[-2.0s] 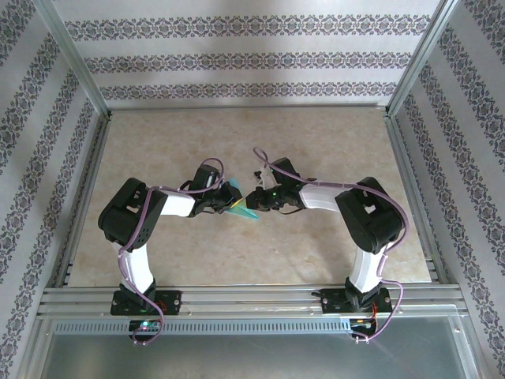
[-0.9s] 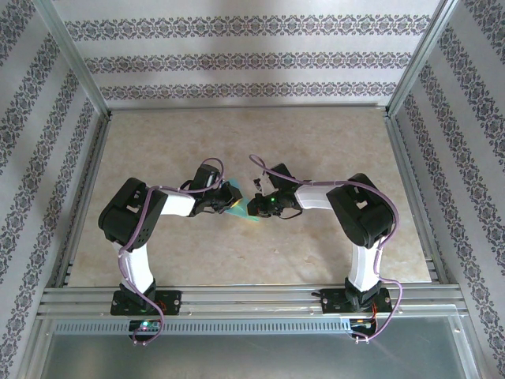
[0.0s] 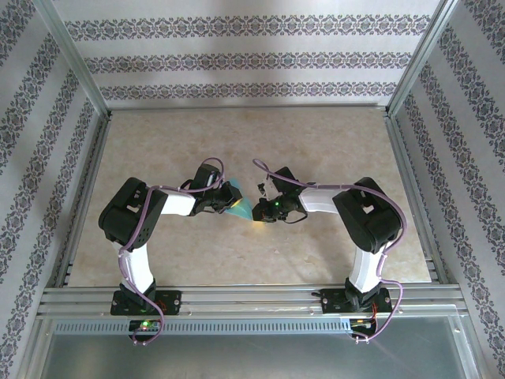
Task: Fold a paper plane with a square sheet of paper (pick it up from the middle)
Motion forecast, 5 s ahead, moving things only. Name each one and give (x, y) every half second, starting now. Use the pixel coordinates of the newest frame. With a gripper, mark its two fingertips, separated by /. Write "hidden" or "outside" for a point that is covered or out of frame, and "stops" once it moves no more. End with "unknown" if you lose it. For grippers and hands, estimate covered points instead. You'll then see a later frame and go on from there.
robot's left gripper: (241, 199)/(242, 198) (241, 199)/(242, 198) (241, 199)/(242, 198) (242, 198)/(245, 196) (239, 195)/(242, 193) (240, 201)/(242, 200) (238, 200)/(239, 198) (232, 192)/(234, 191) (228, 188)/(230, 187) (210, 175)/(212, 173) (207, 171)/(209, 170)
robot's right gripper: (253, 219)/(254, 219) (251, 208)/(253, 209) (246, 211)/(246, 211) (249, 213)/(249, 213) (249, 213)/(250, 213) (249, 213)/(250, 213) (250, 213)/(250, 213) (250, 213)/(250, 213) (250, 213)/(251, 213) (250, 212)/(251, 212) (252, 220)/(252, 220)

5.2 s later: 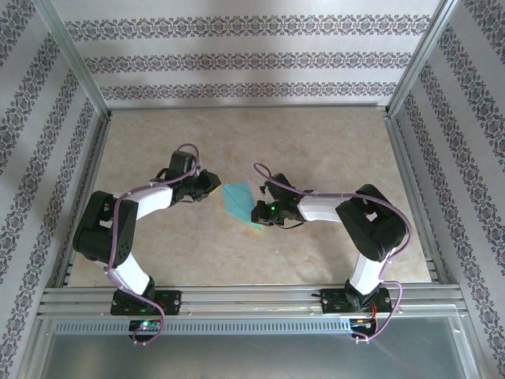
robot's left gripper: (218, 186)/(221, 183) (240, 190)/(242, 189) (240, 193)/(242, 192) (240, 195)/(241, 194) (239, 195)/(240, 194) (239, 194)/(241, 192) (242, 199)/(244, 198) stops
robot's right gripper: (253, 221)/(254, 221) (254, 220)/(255, 220) (254, 220)/(255, 220) (252, 217)/(254, 217) (245, 210)/(245, 210) (246, 212)/(246, 212) (246, 212)/(246, 212) (249, 214)/(249, 214) (255, 219)/(255, 219) (259, 224)/(260, 224) (267, 233)/(267, 233)

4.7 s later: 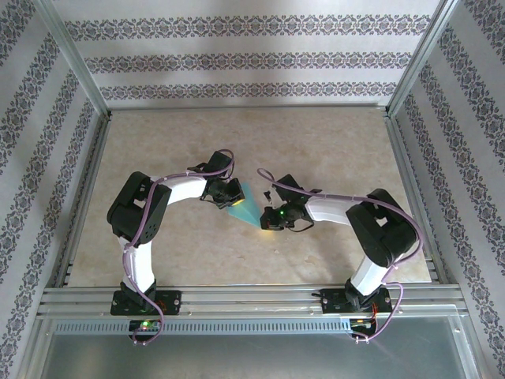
turquoise folded paper: (242, 204) (241, 203) (240, 202) (239, 201) (239, 201) (238, 201) (238, 201) (238, 201) (238, 194) (238, 175) (238, 168)
robot's left gripper: (240, 201)/(241, 200) (241, 201)/(242, 200) (240, 200)/(243, 199) (228, 189)/(232, 187) (211, 172)/(217, 169) (204, 191)/(214, 182) (220, 196)/(228, 186) (224, 205)/(232, 195) (225, 193)/(233, 183) (236, 177)/(241, 170) (239, 175)/(243, 170)
robot's right gripper: (262, 228)/(263, 228) (266, 228)/(266, 228) (254, 223)/(254, 223) (254, 222)/(255, 222) (251, 219)/(253, 219) (255, 197)/(261, 199) (247, 200)/(252, 202) (246, 205)/(249, 206) (247, 192)/(247, 192) (244, 175)/(244, 175) (244, 168)/(244, 168)

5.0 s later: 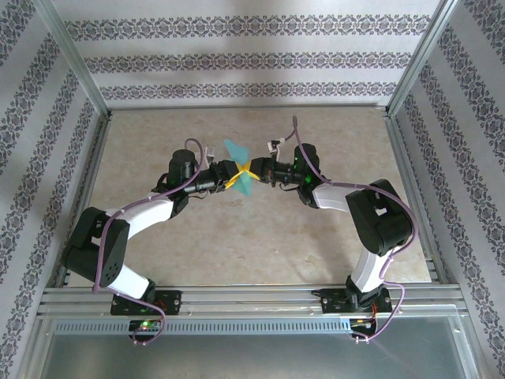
turquoise folded paper: (238, 168) (238, 167) (239, 166) (238, 166) (221, 167) (204, 173) (203, 185) (216, 193) (218, 191) (220, 190) (230, 192)
robot's left gripper: (239, 175)/(243, 170) (243, 176)/(246, 172) (245, 175)/(246, 173) (245, 174)/(245, 173) (224, 168)/(225, 168) (201, 182)/(201, 182) (210, 195)/(213, 196) (232, 204)/(239, 206) (228, 194)/(235, 194) (206, 201)/(208, 201) (213, 200)/(214, 200)
robot's right gripper: (244, 168)/(244, 168) (245, 168)/(245, 169) (245, 168)/(245, 169) (251, 166)/(253, 170) (279, 167)/(289, 173) (303, 169)/(324, 170) (308, 173)/(335, 177) (310, 173)/(335, 178) (305, 174)/(330, 181) (303, 174)/(327, 182) (302, 174)/(325, 182)

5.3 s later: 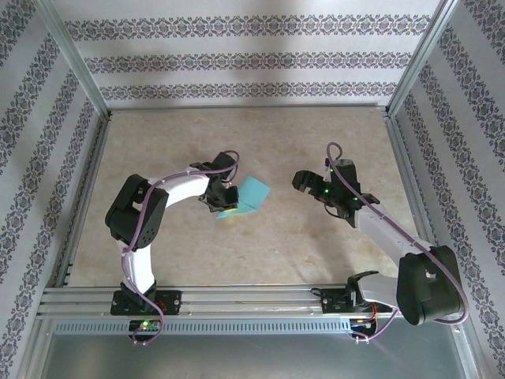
turquoise folded paper: (244, 198) (263, 208) (263, 208) (263, 208) (263, 208) (261, 205) (261, 205) (261, 205) (266, 204) stops
robot's left gripper: (232, 209)/(233, 209) (252, 213)/(253, 212) (252, 208)/(252, 208) (250, 210)/(250, 210) (250, 210)/(250, 210) (250, 210)/(250, 210) (249, 210)/(249, 210) (248, 207)/(251, 207) (241, 201)/(254, 204) (254, 207)/(263, 218) (258, 208)/(264, 218)
robot's right gripper: (296, 179)/(317, 189) (287, 194)/(305, 206) (281, 203)/(295, 214) (273, 212)/(283, 222) (266, 214)/(273, 222) (264, 210)/(268, 216) (264, 209)/(267, 214) (266, 213)/(266, 213) (270, 209)/(270, 209) stops

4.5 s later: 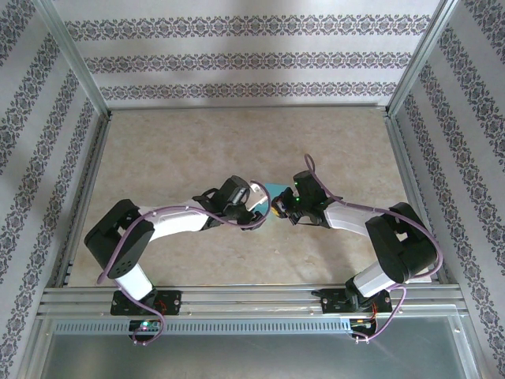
robot's left gripper: (254, 207)/(263, 218) (258, 208)/(264, 218) (257, 210)/(261, 218) (259, 210)/(262, 215) (260, 212)/(261, 214) (260, 215)/(262, 217) (260, 215)/(263, 218) (261, 217)/(264, 220) (262, 217)/(264, 220) (260, 216)/(264, 222) (257, 217)/(261, 223)
robot's right gripper: (270, 207)/(270, 207) (270, 206)/(270, 206) (272, 205)/(272, 205) (270, 204)/(271, 206) (274, 195)/(281, 209) (284, 190)/(291, 205) (285, 192)/(293, 208) (285, 192)/(293, 207) (274, 208)/(282, 220) (277, 211)/(278, 213) (276, 210)/(277, 211)

